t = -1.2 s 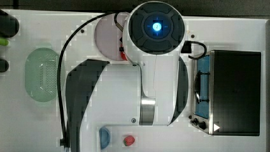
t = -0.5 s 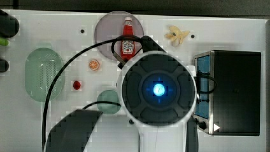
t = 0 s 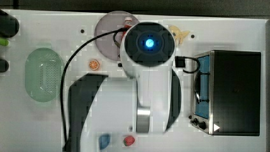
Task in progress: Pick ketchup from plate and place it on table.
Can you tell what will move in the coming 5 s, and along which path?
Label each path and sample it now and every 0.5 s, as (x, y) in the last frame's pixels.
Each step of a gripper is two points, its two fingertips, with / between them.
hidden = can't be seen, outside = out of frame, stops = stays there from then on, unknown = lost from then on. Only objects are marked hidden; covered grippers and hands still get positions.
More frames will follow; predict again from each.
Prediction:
red ketchup bottle: (128, 40) hidden (128, 40) hidden hidden hidden hidden hidden hidden (154, 55) hidden
gripper: (149, 83)/(129, 65) (146, 69)/(126, 57) (144, 58)/(125, 51) (142, 51)/(122, 47) (140, 45)/(122, 42) (138, 46)/(121, 44) (134, 42)/(123, 41) (135, 42)/(123, 40) (146, 43)/(131, 41) (165, 57)/(148, 52) (155, 84)/(142, 80)

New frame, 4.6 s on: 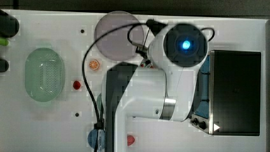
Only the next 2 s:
red ketchup bottle: (154, 55) hidden hidden hidden (142, 80)
gripper: (164, 60)/(147, 55) (154, 89)/(141, 84) (149, 97)/(137, 93) (153, 85)/(135, 79) (153, 65)/(132, 55)

